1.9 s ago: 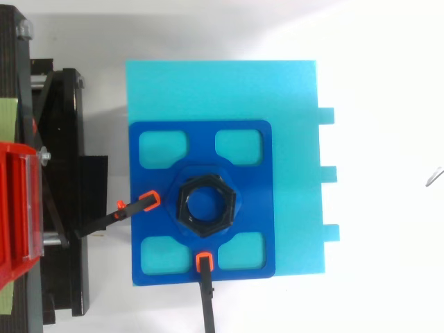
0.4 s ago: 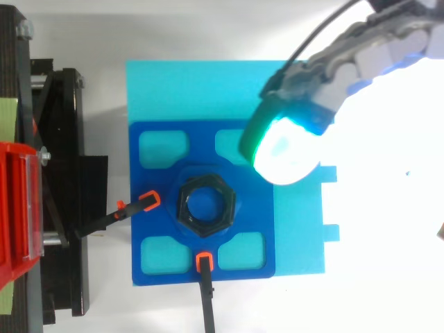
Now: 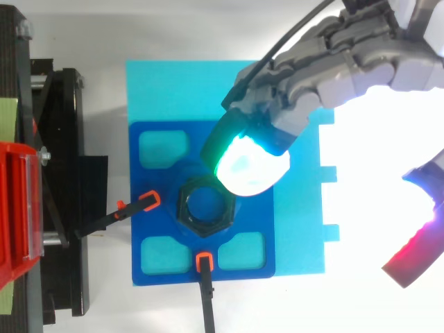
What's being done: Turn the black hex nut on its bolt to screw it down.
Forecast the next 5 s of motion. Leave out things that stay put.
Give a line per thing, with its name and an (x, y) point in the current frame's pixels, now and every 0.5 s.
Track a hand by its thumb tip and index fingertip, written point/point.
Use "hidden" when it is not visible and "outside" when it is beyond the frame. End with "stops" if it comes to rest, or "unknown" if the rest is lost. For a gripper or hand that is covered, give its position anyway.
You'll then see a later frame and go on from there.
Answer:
five-fingered robot hand: (380, 267)/(233, 180) (328, 277)/(208, 191) (250, 326)/(146, 258) (232, 328)/(142, 269) (214, 330)/(138, 281) (209, 326)/(138, 279) (208, 320)/(141, 275) (217, 317)/(151, 273) (224, 311)/(158, 267) (227, 295)/(160, 250) (231, 269)/(164, 226)

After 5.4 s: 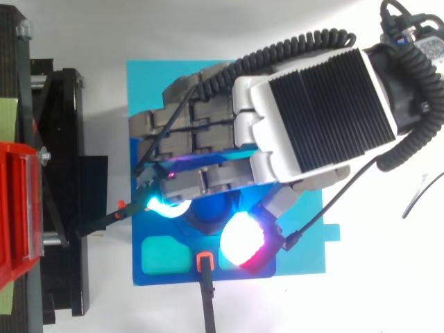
five-fingered robot hand: (235, 248)/(166, 206) (250, 194)/(184, 153) (246, 220)/(169, 178) (227, 286)/(150, 247) (220, 306)/(147, 268) (217, 301)/(147, 263) (218, 287)/(150, 249) (220, 272)/(154, 232) (231, 251)/(160, 217) (236, 231)/(164, 196) (242, 211)/(172, 175)

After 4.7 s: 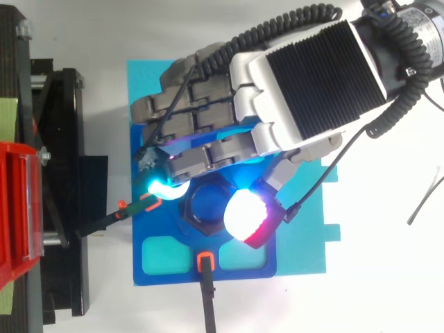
five-fingered robot hand: (239, 223)/(166, 188) (243, 203)/(176, 166) (253, 182)/(181, 146) (242, 227)/(165, 189) (230, 271)/(148, 232) (228, 287)/(146, 248) (226, 276)/(148, 236) (229, 275)/(155, 235) (229, 268)/(162, 227) (231, 256)/(165, 213) (234, 240)/(168, 195)

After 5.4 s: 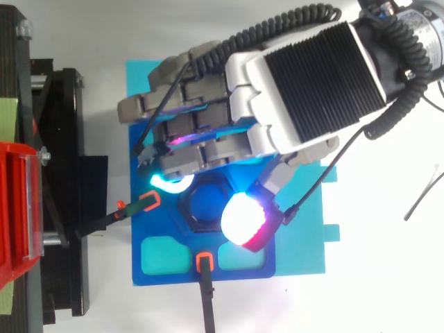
five-fingered robot hand: (236, 228)/(169, 181) (257, 209)/(177, 157) (257, 270)/(162, 217) (250, 328)/(149, 281) (250, 328)/(158, 284) (244, 322)/(159, 275) (240, 313)/(162, 266) (244, 295)/(167, 250) (251, 276)/(170, 235) (258, 255)/(170, 213) (277, 228)/(183, 183)

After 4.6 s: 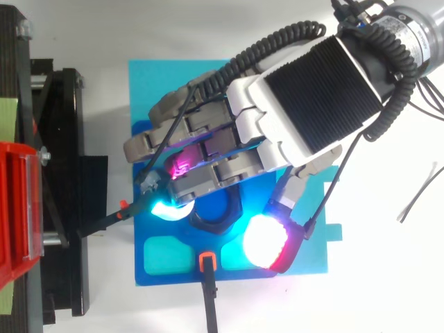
five-fingered robot hand: (259, 250)/(169, 209) (281, 223)/(187, 177) (283, 250)/(181, 206) (264, 307)/(155, 273) (254, 332)/(142, 317) (245, 332)/(137, 315) (234, 329)/(132, 296) (236, 314)/(131, 283) (239, 299)/(130, 269) (240, 292)/(129, 263) (243, 286)/(138, 257)

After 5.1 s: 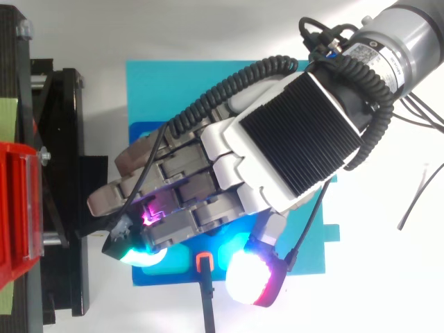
five-fingered robot hand: (243, 285)/(140, 255) (244, 281)/(140, 276) (246, 278)/(147, 269) (255, 266)/(163, 252) (269, 263)/(178, 256) (270, 259)/(177, 251) (269, 256)/(175, 247) (263, 261)/(168, 250) (262, 258)/(170, 246) (262, 246)/(169, 234) (266, 221)/(169, 205)

